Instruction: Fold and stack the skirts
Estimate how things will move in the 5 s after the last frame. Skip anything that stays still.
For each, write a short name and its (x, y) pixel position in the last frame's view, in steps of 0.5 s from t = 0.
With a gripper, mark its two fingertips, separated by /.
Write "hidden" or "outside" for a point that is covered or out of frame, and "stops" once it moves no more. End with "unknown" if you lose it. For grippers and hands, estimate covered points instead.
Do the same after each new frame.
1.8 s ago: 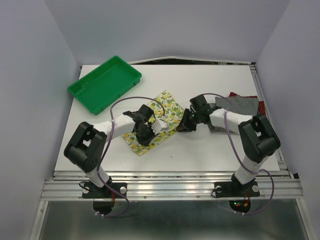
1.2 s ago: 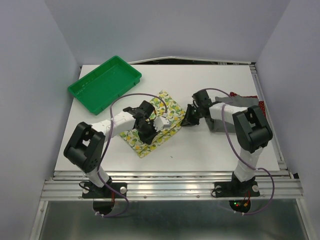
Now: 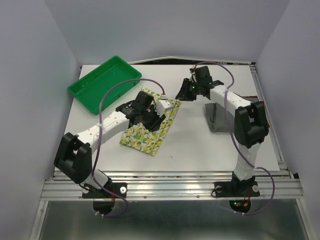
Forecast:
robot's left gripper: (156, 125)/(159, 129) (149, 137)/(152, 141) (152, 133)/(154, 138) (164, 121)/(168, 125) (165, 123)/(165, 123) (167, 125)/(167, 125) (170, 128)/(170, 128) (171, 127)/(171, 127) (171, 127)/(171, 127) (168, 121)/(171, 124) (142, 133)/(144, 141)
robot's right gripper: (175, 99)/(179, 100) (168, 138)/(169, 139) (166, 126)/(168, 127) (169, 125)/(169, 125) (169, 125)/(169, 126) (169, 125)/(169, 126) (172, 125)/(172, 125) (179, 120)/(179, 120) (174, 115)/(174, 115) (169, 114)/(169, 114) (170, 106)/(170, 106)

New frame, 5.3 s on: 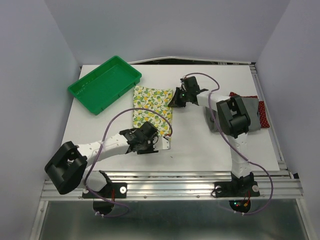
lemon-print skirt: (152, 116) (155, 115) (157, 115) (157, 116) (157, 117) (157, 117) (158, 121) (158, 125) stops
robot's left gripper: (144, 142)/(145, 149) (148, 141)/(148, 141) (151, 144)/(151, 144) (152, 141)/(152, 145) (155, 141)/(156, 148) (158, 140)/(158, 142) (155, 142)/(155, 142) (154, 148)/(154, 148) (156, 147)/(156, 147) (157, 144)/(157, 144) (160, 135)/(160, 135)
robot's right gripper: (170, 106)/(170, 106) (171, 105)/(171, 105) (168, 101)/(170, 101) (158, 127)/(159, 127) (158, 129)/(159, 129) (158, 129)/(158, 129) (158, 129)/(159, 130) (149, 108)/(150, 108) (142, 116)/(143, 117) (139, 124)/(140, 125) (141, 130)/(143, 131)

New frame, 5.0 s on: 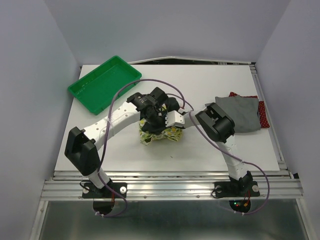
lemon-print skirt: (160, 125) (159, 131) (160, 131) (161, 134) (161, 136) (161, 136) (161, 135) (161, 135) (159, 136) stops
robot's left gripper: (160, 134)/(160, 134) (156, 148)/(156, 148) (158, 142)/(158, 142) (159, 130)/(159, 130) (159, 120)/(159, 120) (161, 119)/(161, 122) (156, 93)/(158, 101) (151, 127)/(152, 128) (146, 127)/(150, 128) (164, 140)/(166, 149) (166, 149)/(166, 150)
robot's right gripper: (141, 130)/(143, 130) (148, 93)/(152, 92) (162, 108)/(165, 107) (163, 120)/(163, 119) (162, 125)/(162, 124) (162, 125)/(163, 125) (162, 125)/(163, 125) (162, 125)/(163, 125) (164, 115)/(169, 112) (176, 99)/(187, 98) (183, 126)/(195, 129)

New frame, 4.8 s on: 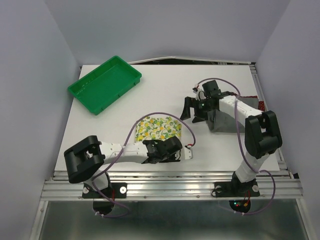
lemon-print skirt: (158, 134) (158, 132) (158, 129) (159, 128) (159, 128) (169, 127) (180, 125) (197, 120) (219, 110) (231, 101) (230, 109)
robot's left gripper: (166, 146)/(166, 154) (166, 146)/(166, 146) (167, 141)/(167, 141) (169, 138)/(169, 138) (170, 140)/(170, 140) (168, 135)/(169, 140) (154, 106)/(161, 117) (156, 112)/(163, 122) (157, 113)/(166, 126) stops
robot's right gripper: (180, 120)/(192, 122) (181, 130)/(193, 134) (177, 129)/(185, 136) (171, 125)/(177, 133) (167, 125)/(171, 131) (170, 128)/(170, 128) (183, 125)/(183, 125) (206, 116)/(206, 116) (227, 107)/(227, 107) (237, 98)/(237, 98) (238, 106)/(238, 106)

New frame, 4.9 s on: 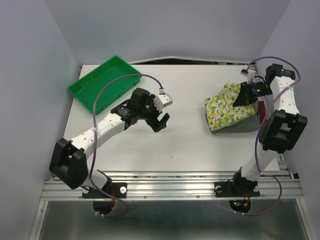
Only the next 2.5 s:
lemon-print skirt: (229, 108) (235, 111) (238, 112) stops
robot's left gripper: (158, 114)/(166, 126) (157, 115)/(166, 127) (156, 116)/(164, 128) (150, 112)/(160, 123) (128, 91)/(140, 98) (121, 102)/(135, 110)
robot's right gripper: (234, 105)/(234, 105) (246, 111)/(246, 110) (245, 112)/(247, 111) (246, 108)/(257, 107) (233, 87)/(246, 85) (186, 117)/(197, 112)

